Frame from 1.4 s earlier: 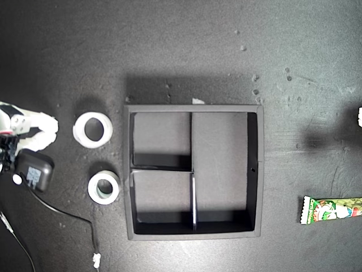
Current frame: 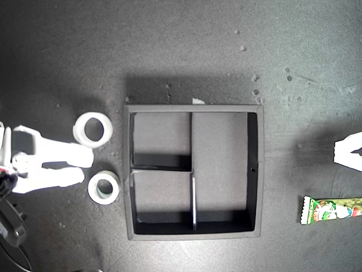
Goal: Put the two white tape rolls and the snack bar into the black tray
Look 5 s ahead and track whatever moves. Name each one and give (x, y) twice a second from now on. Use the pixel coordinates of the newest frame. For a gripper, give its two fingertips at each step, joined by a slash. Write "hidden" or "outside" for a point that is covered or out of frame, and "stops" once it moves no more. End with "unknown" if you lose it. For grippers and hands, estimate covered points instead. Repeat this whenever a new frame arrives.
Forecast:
wide white tape roll: (93, 130) (92, 129) (91, 128) (90, 128) (111, 132) (132, 137) (153, 142) (153, 136) (153, 130) stops
green wrapped snack bar: (351, 209) (351, 209) (351, 209) (351, 209) (351, 209) (351, 209) (351, 209) (351, 209) (351, 209) (347, 198) (344, 187)
robot's left gripper: (91, 169)/(95, 161) (91, 164)/(95, 156) (88, 154)/(95, 144) (86, 141)/(90, 134) (87, 143)/(88, 142) (129, 166)/(131, 165) (147, 156)/(148, 155) (149, 151)/(150, 150) (146, 148)/(152, 141) (146, 177)/(152, 172) (123, 180)/(128, 174)
robot's right gripper: (332, 158)/(332, 157) (333, 155)/(333, 155) (336, 154)/(336, 153) (333, 172)/(332, 166) (342, 200)/(338, 179) (344, 214)/(338, 188) (342, 229)/(333, 206) (348, 222)/(345, 200) (352, 223)/(349, 202) (355, 212)/(355, 210) (342, 200)/(342, 199)

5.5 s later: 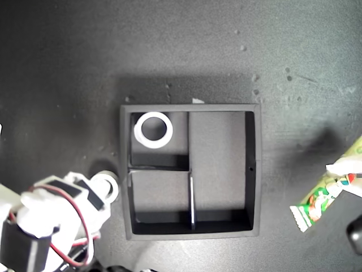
small white tape roll: (103, 188) (103, 188) (103, 188) (102, 189) (100, 194) (128, 208) (157, 210) (150, 209) stops
green wrapped snack bar: (341, 176) (290, 149) (256, 140) (231, 138) (220, 152) (220, 162) stops
robot's left gripper: (89, 198)/(94, 193) (90, 208)/(95, 203) (97, 205)/(101, 200) (101, 200)/(106, 194) (93, 196)/(94, 194) (121, 219)/(123, 218) (144, 220)/(150, 216) (115, 201)/(115, 201) (69, 155)/(70, 154) (63, 143)/(63, 143) (68, 142)/(68, 142)
robot's right gripper: (334, 183)/(334, 182) (284, 154)/(283, 153) (242, 154)/(241, 154) (233, 151)/(227, 151) (239, 173)/(233, 173) (294, 156)/(294, 156) (303, 167)/(303, 167) (319, 164)/(319, 164) (357, 150)/(357, 150) (360, 139)/(360, 139) (356, 135)/(356, 135)

